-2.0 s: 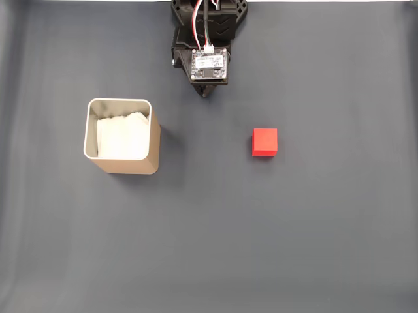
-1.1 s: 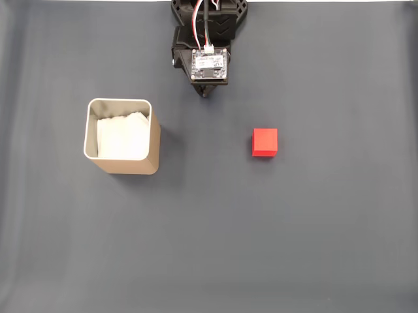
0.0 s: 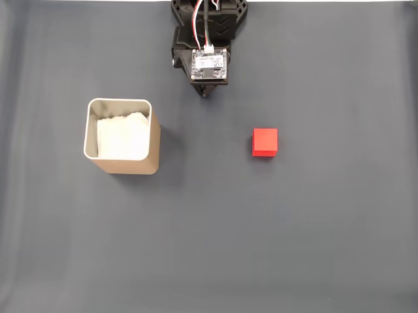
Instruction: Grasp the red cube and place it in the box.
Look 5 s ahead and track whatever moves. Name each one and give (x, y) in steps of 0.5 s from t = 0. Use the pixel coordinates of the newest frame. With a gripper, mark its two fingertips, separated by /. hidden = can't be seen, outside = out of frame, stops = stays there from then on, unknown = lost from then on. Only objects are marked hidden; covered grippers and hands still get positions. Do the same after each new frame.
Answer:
black robot gripper: (202, 96)/(206, 96) (201, 104)/(204, 106) (202, 117)/(207, 118) (222, 120)/(227, 121) (252, 105)/(259, 106) (259, 108)/(279, 105) (260, 121)/(297, 112) (255, 132)/(306, 121) (251, 140)/(304, 134) (247, 147)/(298, 145) (246, 148)/(297, 146)

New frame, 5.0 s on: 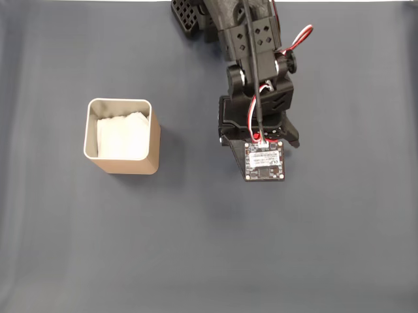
red cube: (265, 142) (265, 142) (265, 142) (261, 142) (259, 138) (246, 138) (220, 141) (191, 139) (168, 132) (151, 130) (134, 128)
black robot gripper: (246, 148)/(297, 146) (246, 146)/(297, 143) (246, 145)/(283, 143) (247, 145)/(274, 142) (245, 142)/(273, 139) (231, 141)/(261, 140) (205, 142)/(237, 144) (175, 139)/(209, 144) (152, 132)/(187, 139) (135, 127)/(169, 138) (118, 123)/(152, 138)

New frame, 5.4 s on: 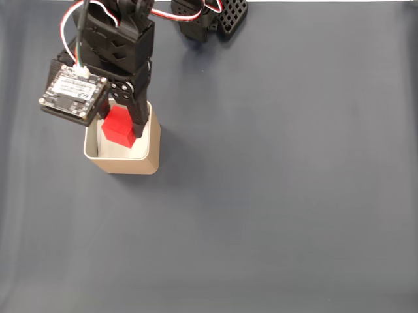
red cube: (120, 127) (118, 125) (116, 123) (114, 122) (115, 135) (117, 145) stops
black robot gripper: (104, 120)/(138, 137) (102, 118)/(136, 136) (100, 116)/(134, 134) (98, 114)/(132, 133) (96, 114)/(156, 136) (95, 114)/(175, 139) (96, 114)/(173, 140) (97, 115)/(156, 143) (153, 153)/(161, 155) (224, 145)/(231, 146) (212, 126)/(218, 127)

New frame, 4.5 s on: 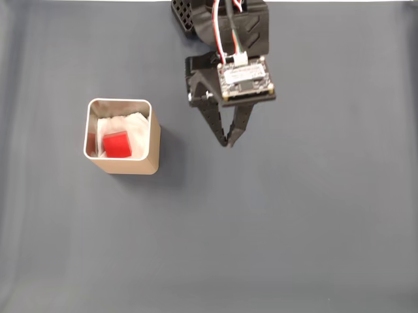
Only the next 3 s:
black robot gripper: (224, 145)/(231, 146) (212, 126)/(218, 127) (205, 111)/(209, 113) (204, 102)/(208, 103) (203, 96)/(206, 97) (204, 96)/(208, 97) (207, 96)/(210, 97)

